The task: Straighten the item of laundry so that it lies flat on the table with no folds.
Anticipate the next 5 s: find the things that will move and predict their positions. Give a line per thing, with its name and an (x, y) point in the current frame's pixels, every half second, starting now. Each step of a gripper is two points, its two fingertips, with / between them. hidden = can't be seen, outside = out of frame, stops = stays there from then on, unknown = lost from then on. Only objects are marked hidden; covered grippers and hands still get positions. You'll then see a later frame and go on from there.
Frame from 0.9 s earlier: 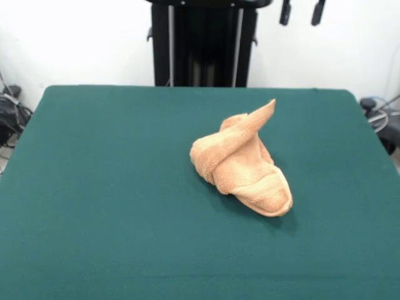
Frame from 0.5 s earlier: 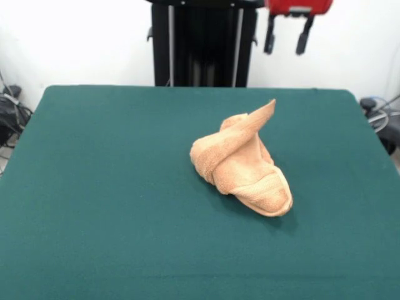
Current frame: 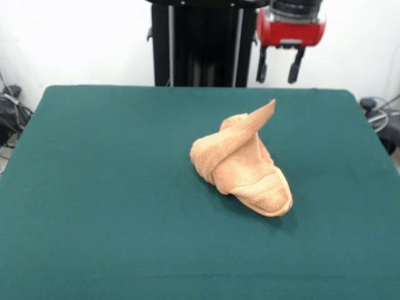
gripper: (289, 84)/(267, 84) (294, 112)/(273, 112) (291, 118)/(270, 118) (275, 120)/(254, 120) (266, 120)/(245, 119) (272, 119)/(250, 118) (255, 135)/(233, 135) (241, 147)/(218, 146) (241, 153)/(217, 153) (241, 163)/(216, 162) (259, 149)/(232, 149)

